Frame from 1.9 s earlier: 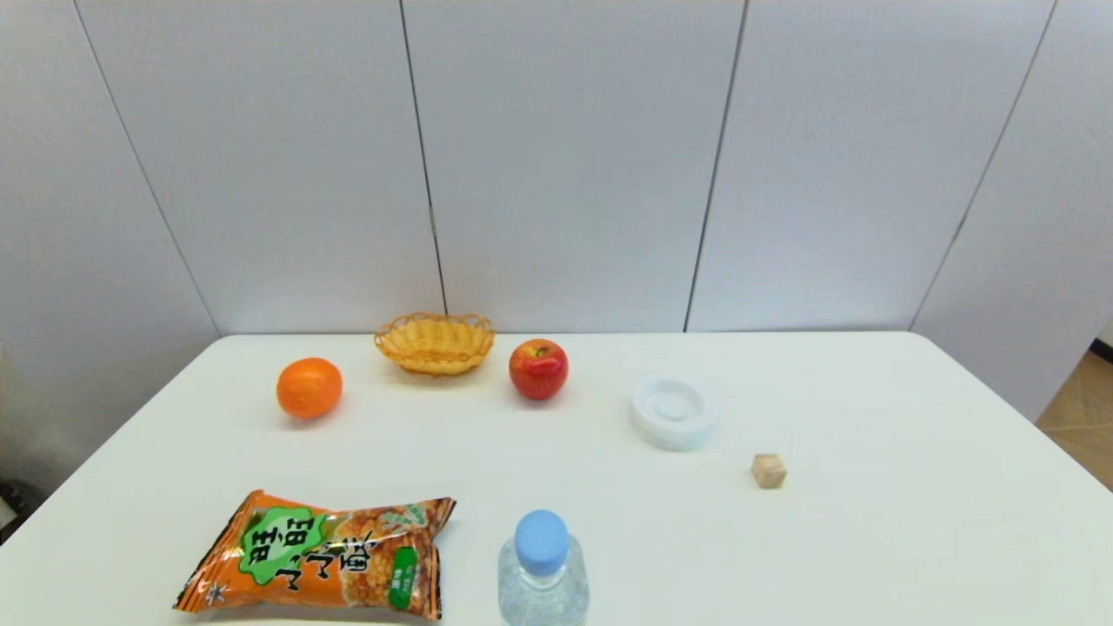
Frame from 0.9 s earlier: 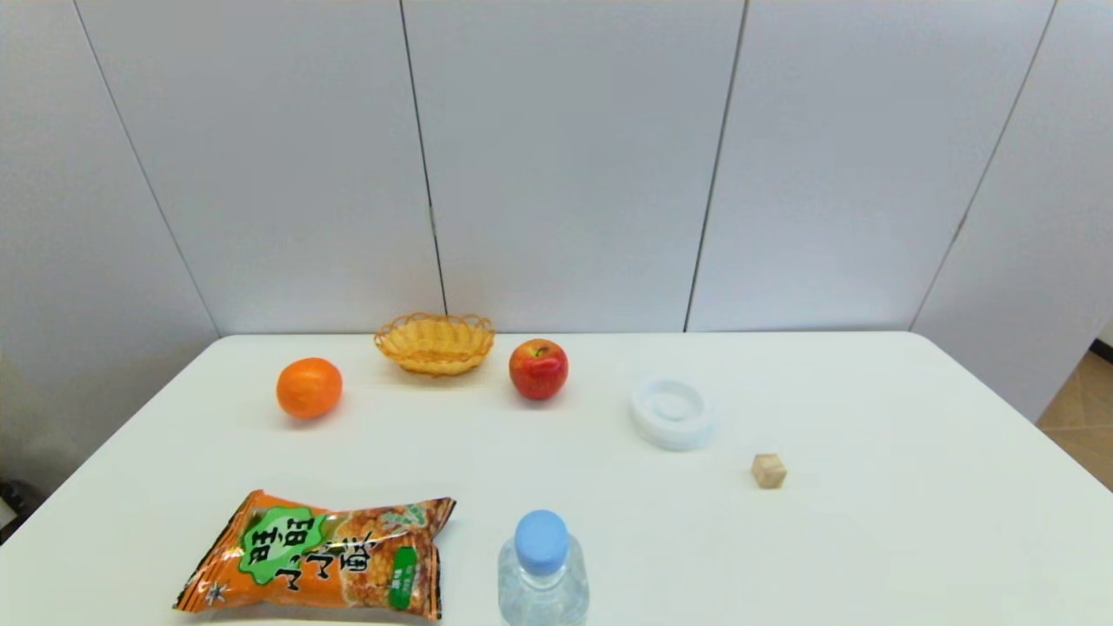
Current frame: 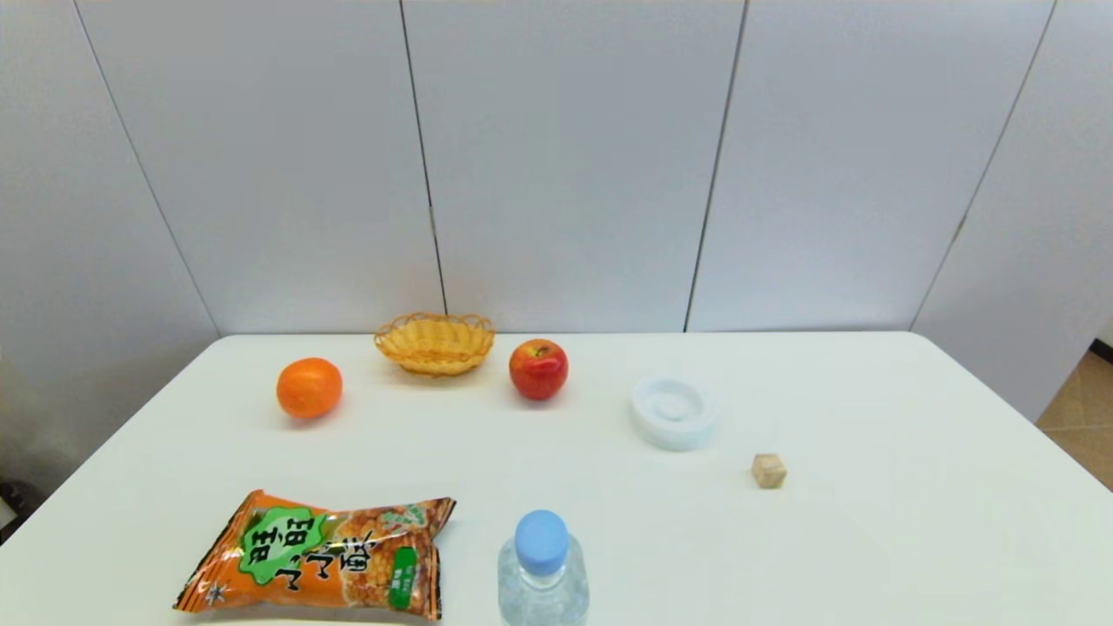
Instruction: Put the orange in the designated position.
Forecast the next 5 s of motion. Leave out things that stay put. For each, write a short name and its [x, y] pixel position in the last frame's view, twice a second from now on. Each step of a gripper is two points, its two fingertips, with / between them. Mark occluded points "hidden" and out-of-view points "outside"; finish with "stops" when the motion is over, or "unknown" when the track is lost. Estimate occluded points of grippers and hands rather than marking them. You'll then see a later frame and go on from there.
black robot gripper: outside outside [145, 176]/[39, 176] [260, 218]/[170, 218] [301, 281]/[213, 279] [335, 339]/[250, 335] [341, 362]/[259, 358] [346, 380]/[266, 374] [350, 389]/[271, 384] stops

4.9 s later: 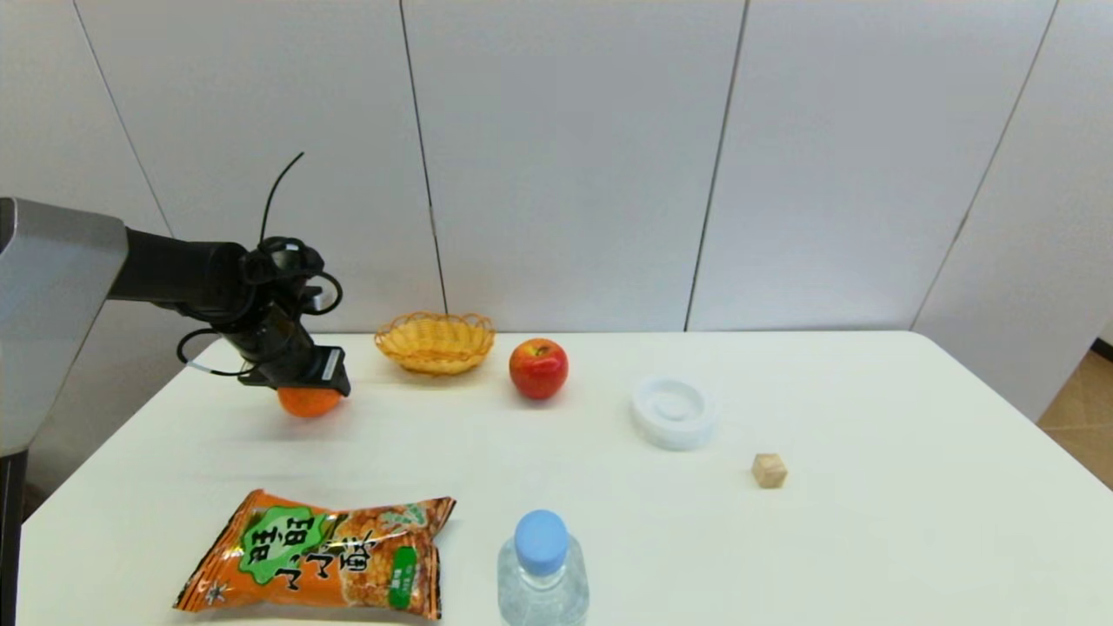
orange: [310, 388] [303, 365] [308, 370] [313, 387] [316, 418] [319, 447] [337, 451] [353, 454] [350, 457] stops
black robot gripper: [346, 395]/[278, 389] [342, 372]/[270, 367] [351, 378]/[273, 372] [358, 396]/[274, 388] [361, 429]/[274, 419] [365, 461]/[278, 449] [380, 465]/[298, 450] [395, 467]/[316, 450] [397, 457]/[313, 441] [400, 447]/[309, 432] [402, 414]/[303, 402]

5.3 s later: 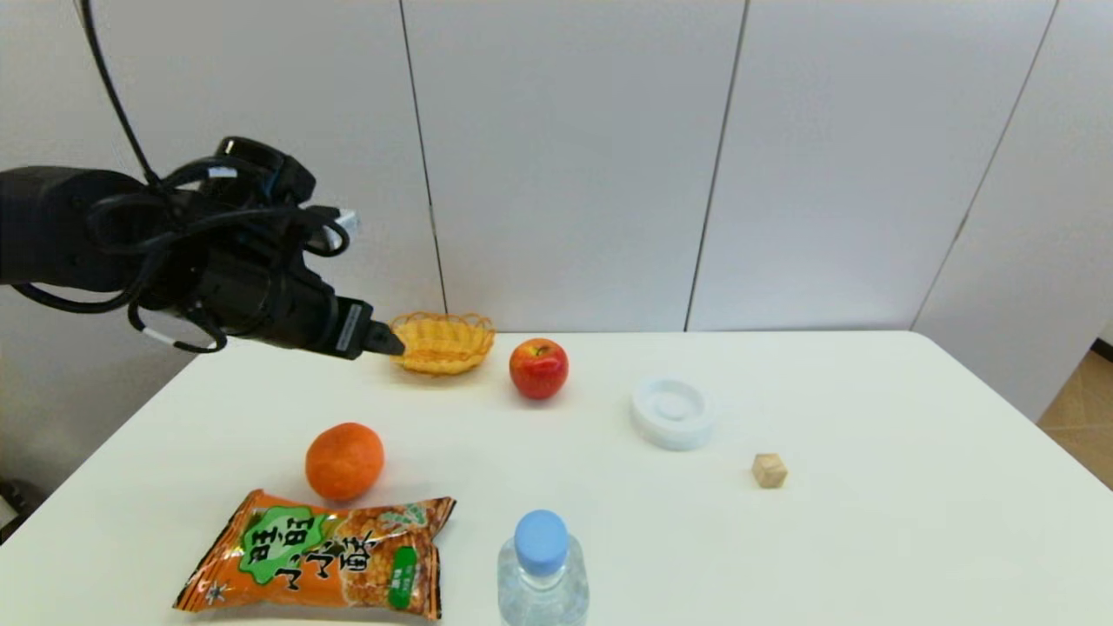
black robot gripper: [403, 349]/[296, 341] [338, 263]/[211, 261] [189, 201]/[51, 203] outside outside outside outside outside outside outside outside

